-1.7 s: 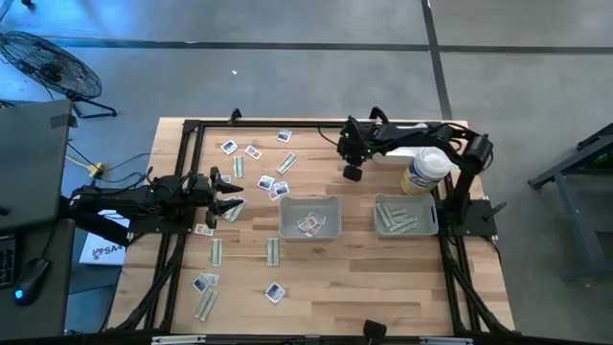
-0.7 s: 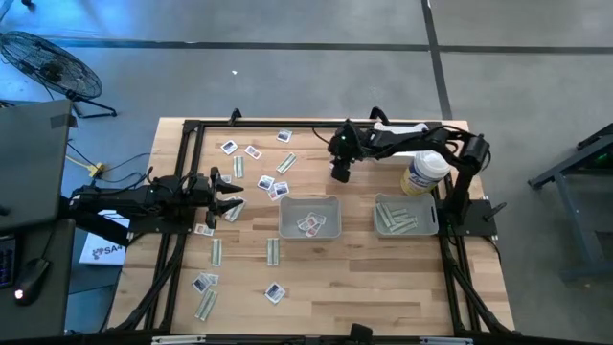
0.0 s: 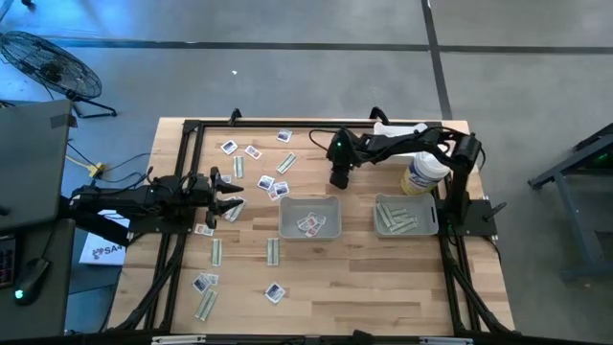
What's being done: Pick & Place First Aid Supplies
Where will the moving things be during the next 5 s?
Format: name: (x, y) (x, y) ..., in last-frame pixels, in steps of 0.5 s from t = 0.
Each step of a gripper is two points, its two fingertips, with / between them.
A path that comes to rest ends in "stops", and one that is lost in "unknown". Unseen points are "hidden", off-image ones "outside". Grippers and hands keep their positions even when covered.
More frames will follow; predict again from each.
robot's right gripper: (335, 173)/(336, 168) (337, 169)/(337, 168) (339, 160)/(339, 160) (317, 184)/(317, 184) (301, 218)/(301, 218) (302, 218)/(302, 214) (287, 240)/(285, 231) (283, 284)/(280, 274) (278, 305)/(274, 295) (277, 299)/(273, 291) (287, 293)/(285, 287)

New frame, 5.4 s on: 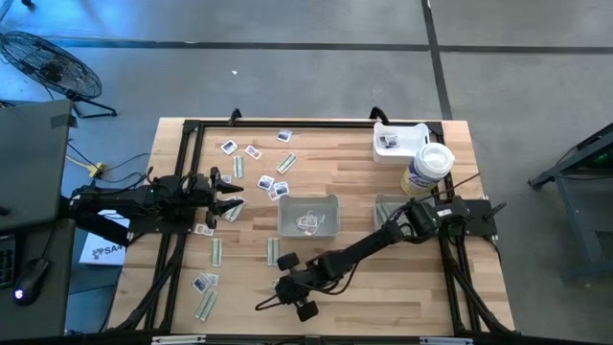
blue and white square packet: (278, 289) hidden hidden hidden hidden hidden hidden hidden (392, 148) (392, 148) hidden
robot's left gripper: (243, 190)/(243, 201) (243, 190)/(243, 201) (243, 190)/(243, 201) (243, 190)/(243, 201) (243, 190)/(243, 201) (243, 190)/(243, 201) (243, 190)/(243, 201) (243, 190)/(243, 201) (243, 191)/(243, 203) (243, 189)/(242, 200) (246, 175)/(249, 185)
robot's right gripper: (286, 291)/(286, 289) (286, 287)/(286, 287) (301, 282)/(301, 282) (343, 270)/(343, 270) (350, 248)/(350, 248) (363, 189)/(363, 189) (384, 146)/(384, 146) (391, 145)/(391, 145) (395, 141)/(399, 136) (363, 139)/(366, 134) (315, 159)/(317, 153)

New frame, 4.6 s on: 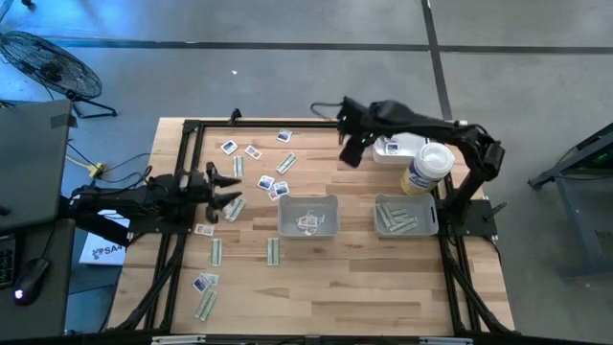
robot's left gripper: (241, 181)/(242, 192) (247, 171)/(251, 180) (262, 154)/(266, 163) (274, 156)/(274, 166) (284, 162)/(281, 172) (282, 166)/(281, 174) (281, 172)/(281, 173) (279, 167)/(279, 167) (291, 176)/(291, 176) (294, 174)/(294, 174) (296, 171)/(296, 171)
robot's right gripper: (352, 146)/(355, 141) (312, 159)/(314, 153) (310, 163)/(312, 158) (307, 175)/(309, 170) (308, 175)/(309, 169) (308, 175)/(309, 169) (308, 175)/(309, 169) (307, 175)/(309, 169) (299, 175)/(299, 166) (300, 175)/(300, 167) (303, 168)/(303, 167)

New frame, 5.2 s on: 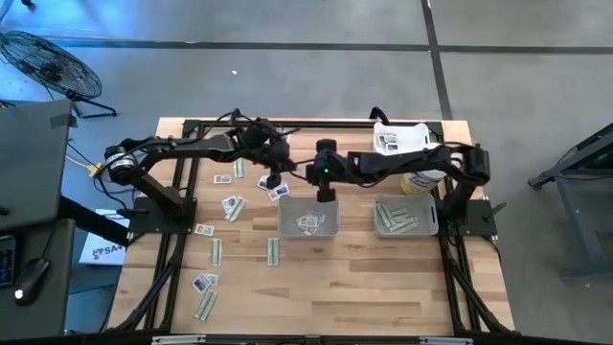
robot's left gripper: (296, 165)/(296, 168) (291, 160)/(292, 170) (292, 154)/(293, 164) (281, 147)/(284, 157) (281, 130)/(287, 137) (280, 137)/(286, 143) (273, 148)/(278, 155) (268, 146)/(275, 153) (268, 146)/(276, 152) (270, 150)/(278, 155) (274, 153)/(275, 153)
robot's right gripper: (309, 170)/(309, 170) (372, 192)/(372, 192) (402, 217)/(403, 217) (394, 211)/(397, 205) (360, 201)/(362, 193) (356, 201)/(359, 194) (355, 199)/(357, 192) stops

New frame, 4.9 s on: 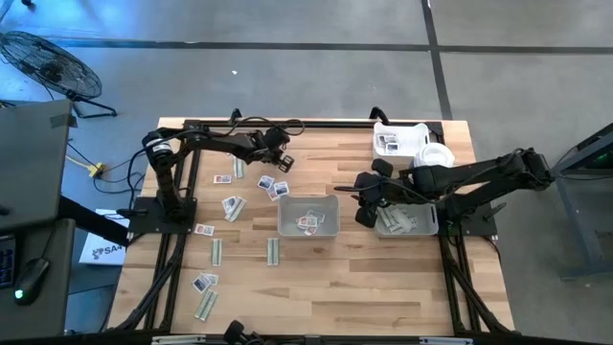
blue and white square packet: hidden hidden (312, 172) (315, 167) (323, 181) (329, 191) hidden hidden hidden hidden hidden
robot's left gripper: (274, 153)/(274, 154) (290, 154)/(290, 154) (314, 173)/(314, 173) (316, 168)/(316, 168) (324, 185)/(324, 185) (327, 191)/(327, 191) (312, 156)/(313, 165) (282, 140)/(287, 148) (278, 150)/(281, 158) (265, 166)/(268, 173) (264, 181)/(264, 189)
robot's right gripper: (352, 196)/(354, 189) (352, 195)/(354, 187) (351, 175)/(353, 168) (332, 171)/(332, 162) (323, 189)/(322, 176) (322, 194)/(322, 194) (342, 161)/(342, 161) (387, 129)/(387, 129) (382, 145)/(382, 145) (391, 145)/(395, 140) (383, 136)/(387, 133)

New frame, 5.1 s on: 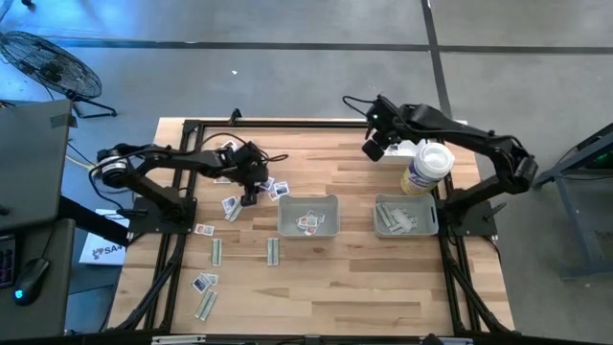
blue and white square packet: (266, 182) (268, 183) (269, 180) (281, 179) (293, 177) (306, 175) hidden hidden hidden hidden hidden
robot's left gripper: (265, 182)/(264, 190) (263, 186)/(263, 191) (265, 184)/(265, 184) (282, 175)/(282, 175) (305, 172)/(305, 172) (305, 179)/(305, 179) (305, 178)/(305, 178) (296, 166)/(294, 175) (283, 144)/(286, 154) (278, 150)/(282, 159) (270, 150)/(275, 159)
robot's right gripper: (379, 137)/(383, 133) (372, 142)/(375, 138) (365, 151)/(368, 146) (336, 160)/(337, 155) (310, 176)/(309, 162) (308, 180)/(306, 166) (305, 180)/(304, 178) (326, 160)/(326, 160) (386, 132)/(387, 132) (394, 140)/(394, 140) (384, 140)/(388, 137)

